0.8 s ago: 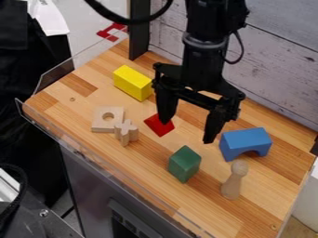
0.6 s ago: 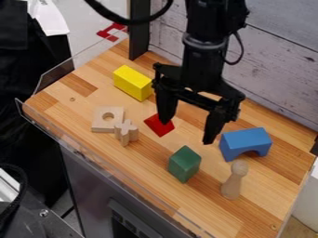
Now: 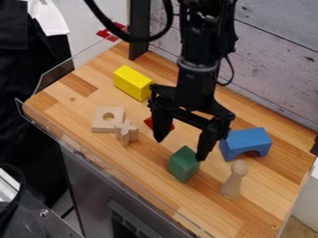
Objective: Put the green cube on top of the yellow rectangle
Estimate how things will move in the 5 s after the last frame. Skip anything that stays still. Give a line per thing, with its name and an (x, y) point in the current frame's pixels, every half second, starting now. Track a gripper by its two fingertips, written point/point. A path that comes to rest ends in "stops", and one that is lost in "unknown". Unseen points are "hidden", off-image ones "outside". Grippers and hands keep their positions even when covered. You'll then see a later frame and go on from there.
green cube: (184, 164) (184, 164) (183, 163) (180, 160) (182, 141) (171, 96) (133, 56) (125, 55) (120, 54) (121, 56) (124, 62)
black robot gripper: (158, 142)/(200, 160) (159, 157)/(195, 174) (161, 168)/(190, 182) (160, 167)/(187, 180) (162, 149)/(190, 161) (150, 104)/(178, 115) (114, 66)/(141, 73) (107, 65)/(131, 71) (102, 63)/(124, 69) (103, 65)/(124, 71) (106, 70)/(126, 77)

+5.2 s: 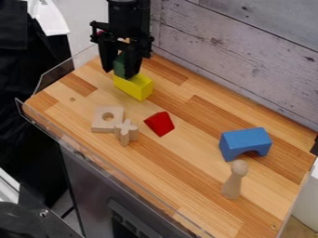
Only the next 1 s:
black robot gripper: (107, 72)/(128, 79) (109, 74)/(130, 82) (111, 76)/(131, 84)

